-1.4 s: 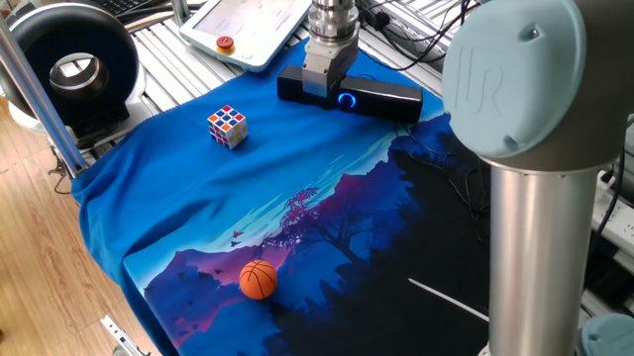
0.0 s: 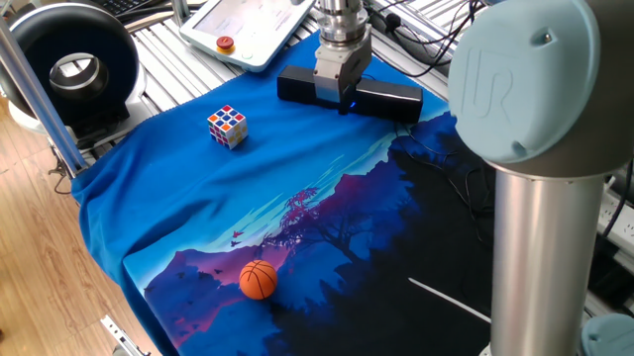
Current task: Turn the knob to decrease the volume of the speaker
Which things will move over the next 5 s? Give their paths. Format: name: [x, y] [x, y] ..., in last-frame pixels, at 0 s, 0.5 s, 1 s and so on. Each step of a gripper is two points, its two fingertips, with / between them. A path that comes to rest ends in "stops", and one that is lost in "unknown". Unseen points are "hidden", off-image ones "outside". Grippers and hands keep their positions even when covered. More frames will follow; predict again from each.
robot gripper: [343, 113]/[351, 101] [338, 110]/[346, 99] [335, 110]/[343, 99] [334, 110]/[342, 99] [333, 110]/[341, 99] [330, 110]/[339, 98] [327, 105]/[335, 94] [323, 99]/[330, 89] [322, 92]/[328, 84] [329, 79]/[334, 74] [332, 73]/[337, 70]

